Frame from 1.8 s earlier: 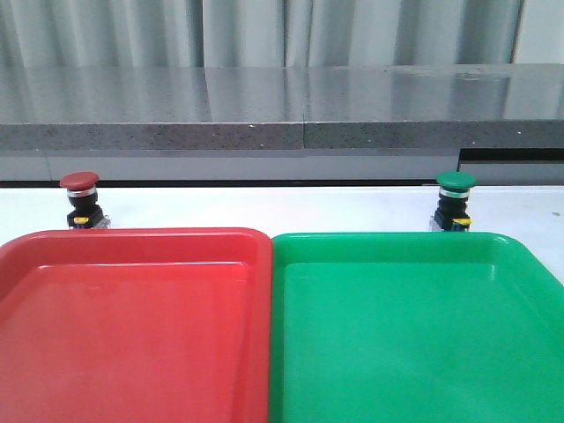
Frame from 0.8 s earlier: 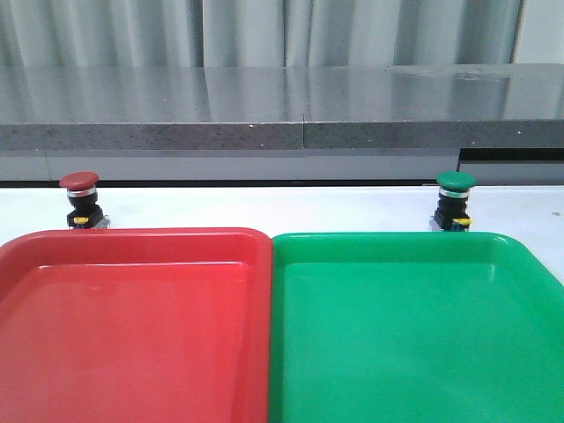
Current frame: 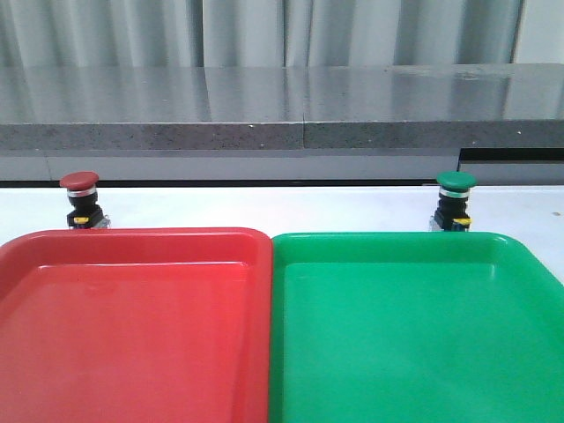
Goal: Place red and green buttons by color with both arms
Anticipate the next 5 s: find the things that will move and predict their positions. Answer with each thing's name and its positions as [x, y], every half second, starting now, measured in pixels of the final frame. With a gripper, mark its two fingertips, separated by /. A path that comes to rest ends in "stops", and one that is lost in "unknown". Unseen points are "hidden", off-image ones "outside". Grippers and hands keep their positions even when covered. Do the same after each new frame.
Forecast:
red push button: [85, 203] [85, 203] [85, 203] [85, 203] [85, 203] [85, 203] [79, 178] [73, 154] [76, 175] [82, 216] [97, 249]
robot's left gripper: outside outside outside outside/[54, 111] [62, 180]/[119, 178] [81, 203]/[123, 203] [89, 193]/[115, 193] [62, 127]/[92, 124] [80, 192]/[113, 187] [81, 210]/[114, 205] [97, 242]/[130, 238]

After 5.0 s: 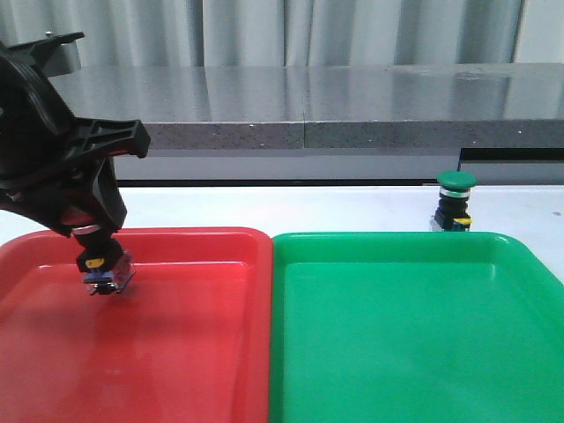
red push button: [97, 249] [100, 263] stops
robot's left gripper: [97, 242]/[130, 238] [98, 258]/[130, 255] [89, 263]/[142, 258] [89, 223]/[151, 213] [23, 87]/[86, 75] outside outside stops

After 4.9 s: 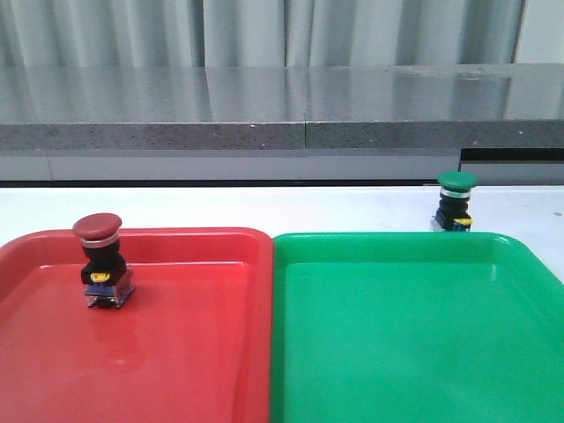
robot's right gripper: outside outside outside outside outside outside outside outside [517, 86]/outside [452, 150]/[513, 153] [431, 193]/[481, 194]

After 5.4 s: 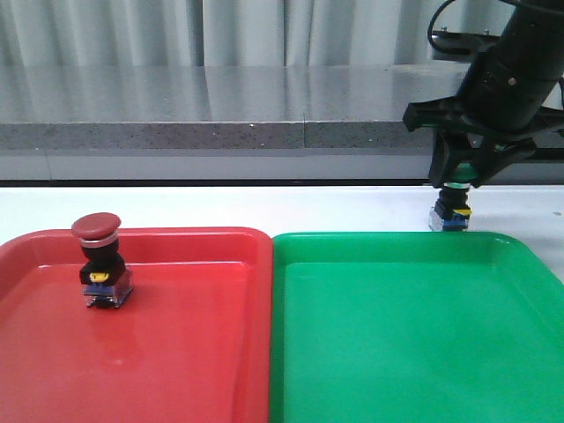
green push button: [454, 198] [449, 175] [433, 216] [422, 253] stops
robot's right gripper: [433, 188]/[465, 188] [438, 117]/[474, 119] [401, 205]/[440, 208] [393, 237]/[431, 239] [384, 230]/[443, 234] [417, 84]/[480, 86] outside outside stops

